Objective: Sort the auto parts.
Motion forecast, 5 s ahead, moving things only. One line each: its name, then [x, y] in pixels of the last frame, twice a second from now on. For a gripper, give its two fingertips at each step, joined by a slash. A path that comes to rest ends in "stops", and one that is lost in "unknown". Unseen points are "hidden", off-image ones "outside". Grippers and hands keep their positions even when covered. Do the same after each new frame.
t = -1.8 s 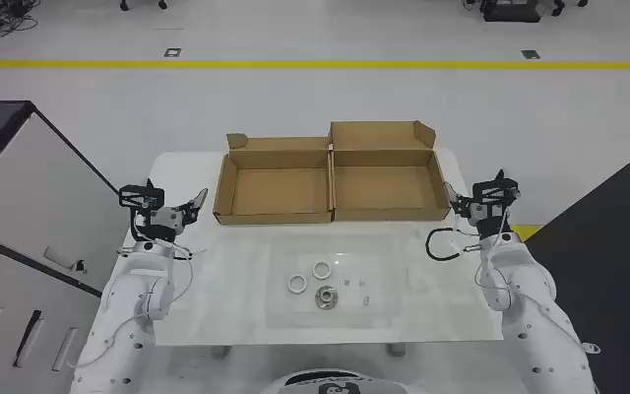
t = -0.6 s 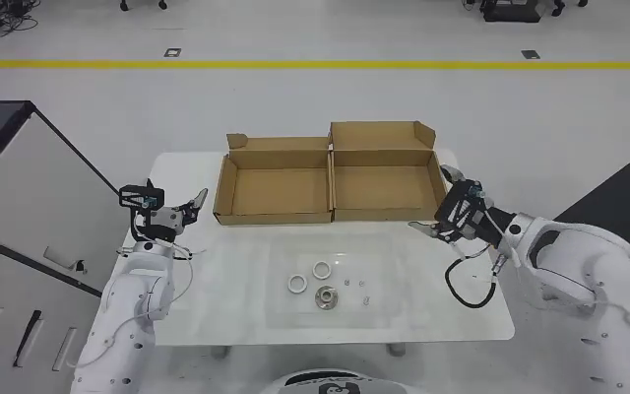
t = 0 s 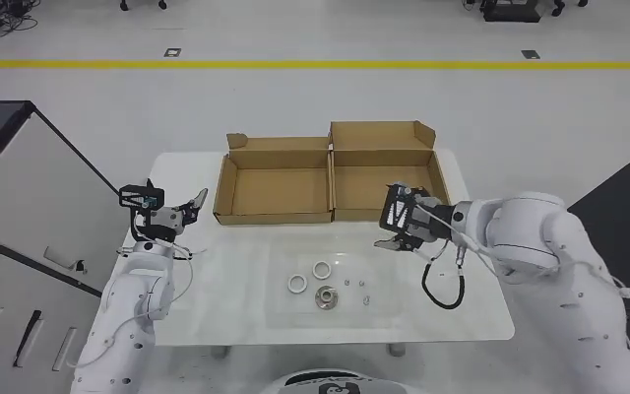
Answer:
robot's right gripper: [376, 249]/[395, 183] [367, 278]/[374, 214] [377, 299]/[373, 236] [375, 308]/[367, 245] [376, 317]/[366, 255] [377, 314]/[367, 253] [375, 312]/[362, 251] [376, 317]/[363, 257] [369, 310]/[363, 271] [369, 306]/[366, 282] [369, 305]/[367, 285]

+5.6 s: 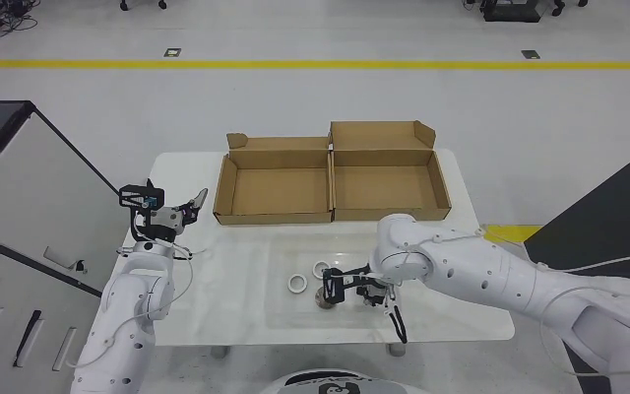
silver bolt: [365, 300] [362, 300] [361, 285] [369, 277] [357, 249] [363, 217] [396, 226] [418, 236] [494, 195] [467, 192] [460, 191]
robot's right gripper: [369, 302]/[368, 289] [365, 296]/[365, 295] [368, 278]/[368, 278] [373, 270]/[373, 269] [361, 240]/[361, 239] [365, 213]/[365, 213] [392, 216]/[391, 215] [411, 229]/[409, 229] [475, 199]/[473, 199] [462, 185]/[460, 185] [431, 195]/[430, 195]

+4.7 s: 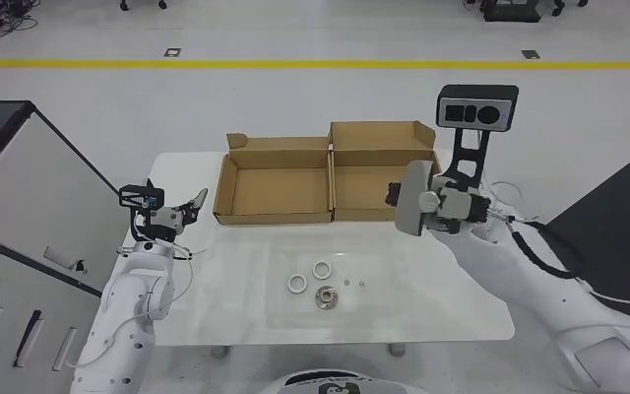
silver bolt: [428, 202] [481, 183] [486, 170] [420, 165] [436, 162] [462, 157] [446, 149] [430, 141] [415, 132] [411, 153] [412, 171]
robot's right gripper: [415, 201]/[413, 201] [487, 185]/[485, 185] [447, 172]/[445, 171] [391, 169]/[390, 169] [448, 162]/[446, 162] [449, 163]/[447, 162] [424, 153]/[423, 152] [430, 142]/[430, 142] [420, 127]/[420, 127] [414, 152]/[414, 152] [413, 179]/[413, 179]

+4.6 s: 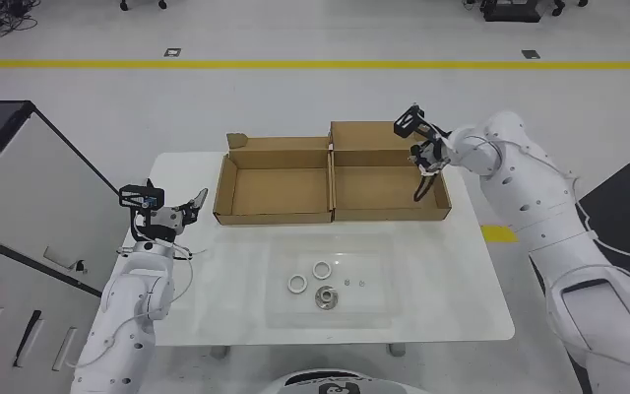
silver bolt: [411, 159] [412, 174] [412, 189] [407, 192] stops
robot's right gripper: [415, 157]/[415, 157] [413, 183]/[414, 183] [416, 192]/[416, 191] [413, 197]/[422, 189] [399, 189]/[429, 163] [389, 184]/[423, 146] [364, 253]/[384, 199] [361, 288]/[372, 231] [361, 296]/[371, 237] [358, 307]/[364, 248] [360, 297]/[366, 262]

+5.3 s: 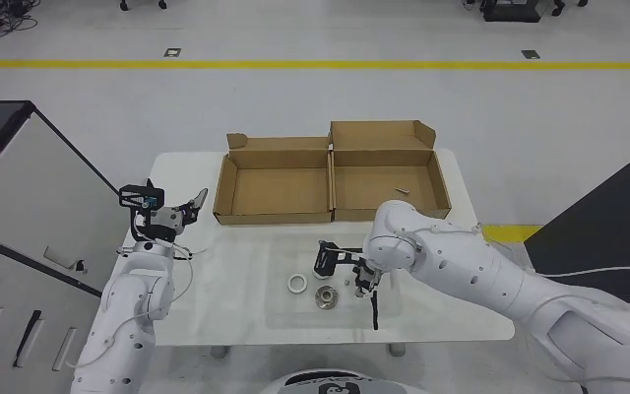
small silver nut: hidden hidden [361, 283] [359, 281] [359, 274] [368, 270] [375, 255] [381, 240] [395, 230] [438, 237] [499, 234]
robot's right gripper: [360, 296]/[366, 269] [362, 293]/[367, 270] [363, 290]/[367, 274] [364, 280]/[364, 280] [364, 269]/[364, 268] [373, 269]/[373, 268] [359, 251]/[359, 251] [366, 242]/[366, 241] [400, 230]/[399, 230] [449, 243]/[447, 243] [487, 243]/[485, 243]

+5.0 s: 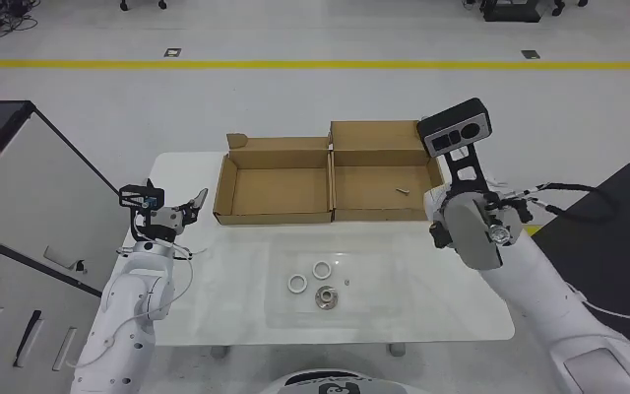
small silver nut: [499, 234] [436, 213] [419, 200] [434, 192] [448, 185] [449, 175] [448, 165] [426, 157] [390, 151] [393, 168] [397, 178]
robot's right gripper: [487, 243]/[485, 243] [445, 215]/[443, 216] [412, 209]/[411, 210] [483, 183]/[481, 184] [429, 196]/[428, 196] [465, 190]/[464, 191] [454, 187]/[453, 188] [430, 154]/[429, 154] [394, 155]/[394, 155] [391, 170]/[391, 170] [401, 180]/[401, 181]

